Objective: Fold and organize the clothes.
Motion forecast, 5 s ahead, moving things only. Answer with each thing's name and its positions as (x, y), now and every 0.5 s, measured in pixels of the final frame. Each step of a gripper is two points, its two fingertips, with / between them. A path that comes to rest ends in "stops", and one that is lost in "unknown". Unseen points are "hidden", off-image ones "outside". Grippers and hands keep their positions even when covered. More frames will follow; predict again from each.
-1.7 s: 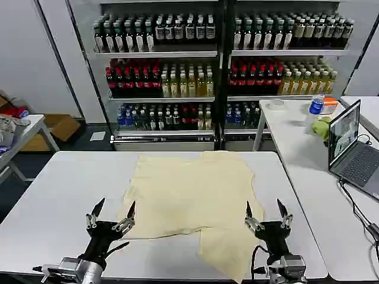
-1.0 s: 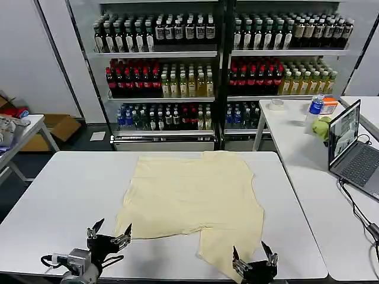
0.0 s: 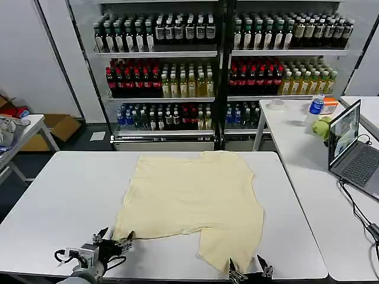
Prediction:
pale yellow T-shirt: (196, 204) (195, 205) (194, 206) (193, 208) (192, 209) (191, 209) (191, 209) (190, 209) (190, 208) (189, 205) (187, 200)
robot's left gripper: (123, 232)/(123, 232) (124, 236)/(125, 236) (126, 237)/(126, 237) (122, 235)/(123, 235) (120, 233)/(121, 233) (121, 233)/(121, 233) (121, 232)/(122, 232) (120, 232)/(120, 232) (112, 231)/(112, 231) (108, 226)/(108, 226) (112, 219)/(112, 219)
robot's right gripper: (238, 257)/(242, 257) (238, 258)/(238, 258) (244, 252)/(244, 252) (257, 249)/(257, 249) (242, 252)/(267, 251) (236, 259)/(247, 259) (238, 260)/(238, 260) (243, 256)/(243, 256) (252, 244)/(252, 244) (254, 227)/(254, 227) (245, 214)/(245, 214)

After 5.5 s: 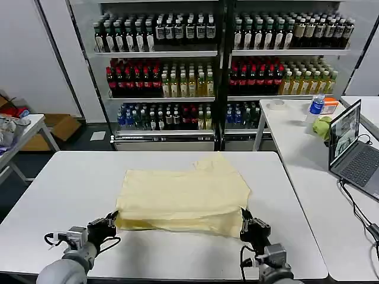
pale yellow T-shirt: (187, 199) (187, 199) (187, 199) (187, 199) (187, 199) (187, 200) (188, 205) (190, 214) (192, 223) stops
robot's left gripper: (119, 212)/(119, 212) (113, 211)/(133, 213) (111, 214)/(131, 216) (107, 219)/(128, 221) (116, 221)/(116, 221) (116, 221)/(117, 221) (116, 225)/(116, 225) (115, 239)/(115, 239) (114, 252)/(114, 252) (101, 243)/(124, 248) (104, 223)/(126, 226)
robot's right gripper: (237, 203)/(237, 203) (222, 208)/(242, 202) (224, 214)/(245, 208) (238, 226)/(259, 222) (246, 230)/(246, 230) (247, 232)/(247, 232) (253, 236)/(253, 236) (258, 251)/(258, 251) (248, 263)/(273, 257) (258, 247)/(283, 242) (250, 220)/(273, 215)

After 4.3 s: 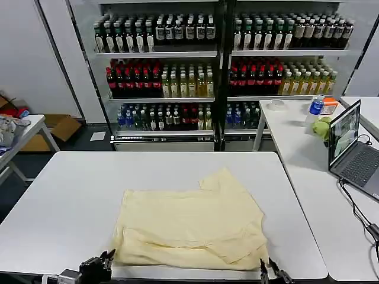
robot's left gripper: (103, 248)/(125, 253) (101, 232)/(123, 236) (108, 208)/(128, 211) (118, 192)/(137, 195) (124, 188)/(142, 190) (125, 188)/(141, 191) (134, 193)/(135, 193) (135, 195)/(135, 195) (131, 190)/(131, 190) (127, 189)/(127, 189) (125, 196)/(125, 196)
robot's right gripper: (252, 256)/(277, 251) (257, 232)/(281, 227) (240, 201)/(261, 197) (231, 181)/(249, 178) (225, 172)/(241, 169) (219, 170)/(235, 168) (223, 172)/(223, 172) (223, 172)/(223, 172) (225, 166)/(225, 166) (232, 168)/(232, 168) (245, 178)/(245, 178)

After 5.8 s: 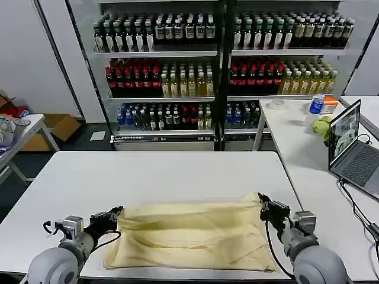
pale yellow T-shirt: (190, 235) (190, 241) (190, 242) (190, 242) (190, 242) (190, 242) (188, 242) (168, 240) (136, 235) (131, 234) (140, 234)
robot's left gripper: (122, 209)/(122, 209) (123, 220)/(123, 220) (114, 222)/(134, 225) (107, 218)/(128, 220) (109, 235)/(131, 234) (124, 238)/(124, 238) (124, 237)/(124, 237) (103, 229)/(103, 229) (55, 216)/(56, 215) (77, 206)/(77, 206) (113, 211)/(113, 211)
robot's right gripper: (258, 197)/(258, 197) (257, 216)/(257, 216) (241, 228)/(263, 224) (241, 230)/(263, 227) (242, 231)/(264, 228) (244, 230)/(266, 227) (243, 228)/(266, 225) (244, 226)/(266, 223) stops

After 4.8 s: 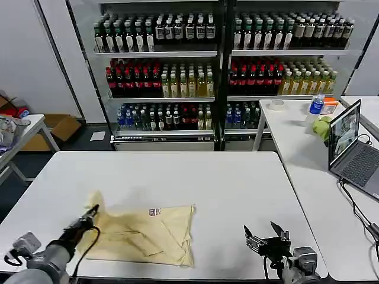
pale yellow T-shirt: (137, 234) (143, 235) (147, 235) (151, 236) stops
robot's left gripper: (101, 208)/(101, 208) (125, 216)/(125, 216) (143, 227)/(143, 227) (165, 223)/(165, 223) (169, 218)/(191, 219) (160, 211)/(182, 210) (123, 216)/(143, 213) (117, 222)/(134, 218) (118, 228)/(133, 223) (125, 229)/(137, 225) (131, 228)/(131, 227)

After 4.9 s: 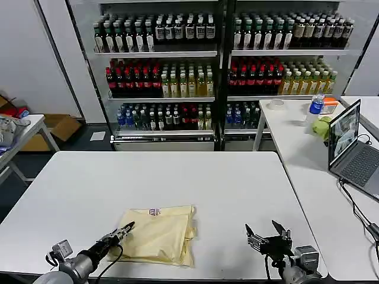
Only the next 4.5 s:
pale yellow T-shirt: (153, 236) (151, 234) (124, 224) (65, 207) (80, 214) (95, 220) (115, 219) (136, 216) (142, 216) (146, 216)
robot's left gripper: (130, 227)/(130, 227) (130, 224)/(130, 224) (108, 212)/(109, 212) (41, 181)/(41, 181) (78, 203)/(79, 203) (121, 219)/(121, 219) (155, 213)/(155, 214) (161, 198)/(181, 202) (133, 199)/(153, 197) (103, 202)/(124, 197)
robot's right gripper: (245, 224)/(267, 220) (246, 223)/(269, 220) (247, 221)/(270, 217) (244, 217)/(267, 214) (245, 219)/(268, 216) (246, 220)/(270, 218) (248, 219)/(272, 216) (243, 217)/(267, 214) (219, 203)/(239, 202) (187, 199)/(205, 202)

